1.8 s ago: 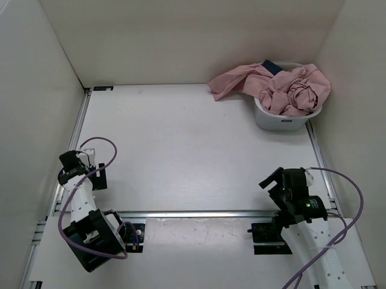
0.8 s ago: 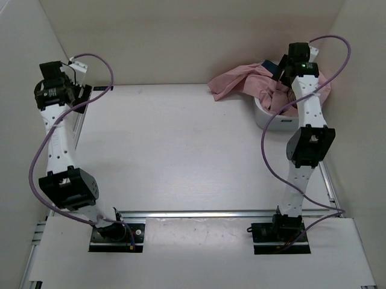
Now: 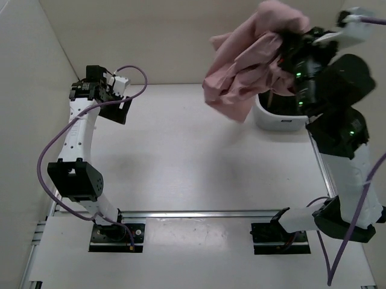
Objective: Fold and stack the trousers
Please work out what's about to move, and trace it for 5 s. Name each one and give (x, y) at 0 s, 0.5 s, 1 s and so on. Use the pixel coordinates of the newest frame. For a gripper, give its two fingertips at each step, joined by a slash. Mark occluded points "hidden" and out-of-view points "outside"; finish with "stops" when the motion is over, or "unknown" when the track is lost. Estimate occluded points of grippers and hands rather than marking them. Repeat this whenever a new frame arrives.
pink trousers: (250, 63) (197, 128) (176, 154) (176, 153) (180, 149) (192, 146) (195, 156) stops
robot's left gripper: (108, 116)/(125, 122) (101, 114)/(120, 121) (136, 169)/(147, 180) (144, 184)/(147, 188) (108, 163)/(108, 163) (105, 110)/(119, 118) (150, 158)/(157, 170) (141, 164)/(150, 177) (138, 172)/(145, 180) (148, 179)/(148, 179) (125, 158)/(125, 158)
robot's right gripper: (285, 33)/(285, 33) (201, 88)/(202, 88) (214, 117)/(234, 122) (214, 145)/(230, 150) (223, 136)/(223, 136) (227, 115)/(227, 115) (235, 122)/(235, 122) (242, 132)/(242, 132) (246, 134)/(246, 134) (239, 133)/(256, 140) (261, 178)/(279, 190)

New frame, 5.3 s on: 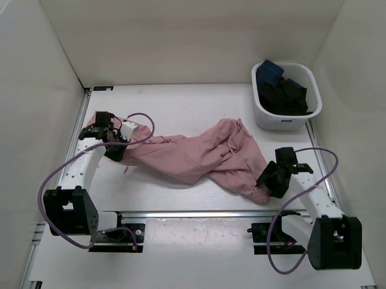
pink trousers: (194, 154) (178, 144) (196, 162) (194, 167) (191, 162) (183, 149) (194, 156) (198, 167) (187, 147) (177, 121) (185, 126)
robot's left gripper: (121, 159)/(121, 159) (60, 95)/(60, 95) (70, 169)/(70, 169) (79, 186)/(79, 186) (75, 185)/(75, 185) (58, 141)/(58, 141) (63, 168)/(63, 168) (117, 176)/(117, 176) (114, 151)/(114, 151) (89, 111)/(89, 111) (41, 126)/(41, 126)
robot's right gripper: (258, 185)/(270, 194) (292, 121)/(292, 121) (286, 187)/(301, 204) (281, 159)/(293, 177) (272, 186)/(272, 186) (297, 107)/(297, 107) (295, 167)/(295, 167) (272, 175)/(272, 175) (242, 140)/(242, 140) (253, 108)/(253, 108) (287, 134)/(287, 134)

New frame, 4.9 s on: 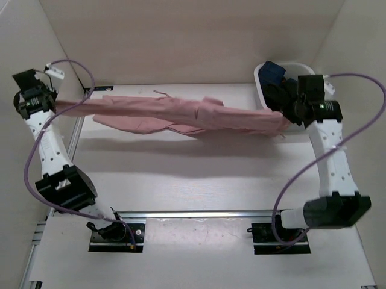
pink trousers: (181, 116) (197, 158) (194, 165) (191, 166) (188, 167) (186, 168) (180, 170) (180, 170) (180, 170) (179, 167) (180, 181)
robot's left gripper: (38, 106)/(38, 106) (75, 193)/(75, 193) (59, 201)/(65, 204) (40, 159)/(57, 167) (102, 114)/(116, 120) (93, 133)/(102, 137) (81, 140)/(96, 145) (84, 123)/(100, 126) (98, 127)/(98, 127) (77, 106)/(77, 106) (65, 181)/(65, 181)
robot's right gripper: (287, 115)/(287, 115) (281, 202)/(281, 202) (284, 192)/(292, 205) (291, 167)/(304, 182) (280, 167)/(292, 178) (280, 175)/(291, 186) (288, 150)/(302, 161) (275, 146)/(287, 155) (282, 149)/(282, 149) (294, 136)/(294, 136) (299, 180)/(299, 180)

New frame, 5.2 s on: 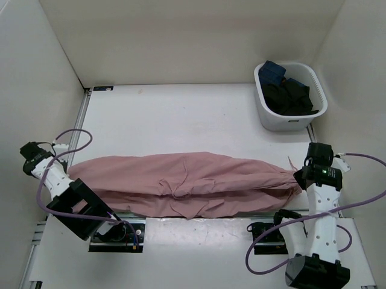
pink trousers: (181, 185) (178, 188) (180, 190) (180, 190) (180, 190) (184, 184) (182, 161) (182, 161) (187, 161) (199, 163) (205, 165)
robot's left gripper: (59, 185)/(59, 185) (47, 170)/(47, 170) (49, 200)/(49, 200) (42, 207)/(56, 207) (76, 181)/(89, 184) (95, 185)/(107, 188) (100, 172)/(112, 175) (101, 178)/(115, 180) (100, 177)/(115, 179) (98, 160)/(116, 164) (121, 173)/(136, 178)
robot's right gripper: (302, 183)/(302, 183) (306, 178)/(306, 178) (303, 198)/(303, 198) (312, 172)/(326, 193) (258, 187)/(271, 196) (263, 174)/(276, 182) (265, 141)/(282, 153) (270, 161)/(282, 177) (274, 146)/(277, 152) (306, 146)/(307, 147) (233, 147)/(234, 147)

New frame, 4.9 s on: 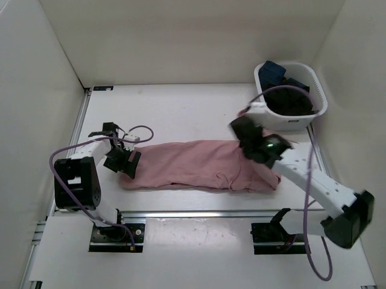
pink trousers: (207, 164) (200, 167) (199, 168) (199, 168) (199, 168) (205, 167) (220, 165) (220, 170) (218, 172) stops
robot's left gripper: (118, 172)/(133, 177) (122, 172)/(137, 178) (121, 172)/(137, 177) (121, 172)/(136, 178) (121, 172)/(136, 178) (120, 172)/(136, 178) (128, 155)/(143, 161) (148, 166)/(160, 172) (143, 159)/(156, 167) (198, 143)/(205, 159) (184, 192)/(185, 211)
robot's right gripper: (250, 137)/(251, 137) (206, 163)/(207, 163) (185, 161)/(193, 158) (218, 171)/(225, 170) (249, 164)/(267, 175) (250, 175)/(251, 175) (272, 127)/(272, 127) (210, 170)/(210, 170) (189, 177)/(208, 167) (249, 168)/(249, 168) (245, 178)/(245, 178)

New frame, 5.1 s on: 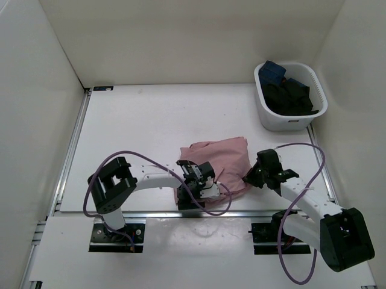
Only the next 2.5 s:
pink trousers: (215, 172) (209, 164) (206, 164) stops
robot's left gripper: (182, 189)/(183, 208) (169, 171)/(172, 190) (181, 152)/(184, 172) (93, 134)/(113, 137) (59, 160)/(80, 155) (59, 159)/(81, 155)
robot's right gripper: (244, 178)/(244, 178) (233, 170)/(233, 170) (238, 143)/(255, 153) (282, 139)/(299, 154) (287, 133)/(305, 148) (286, 133)/(304, 146)

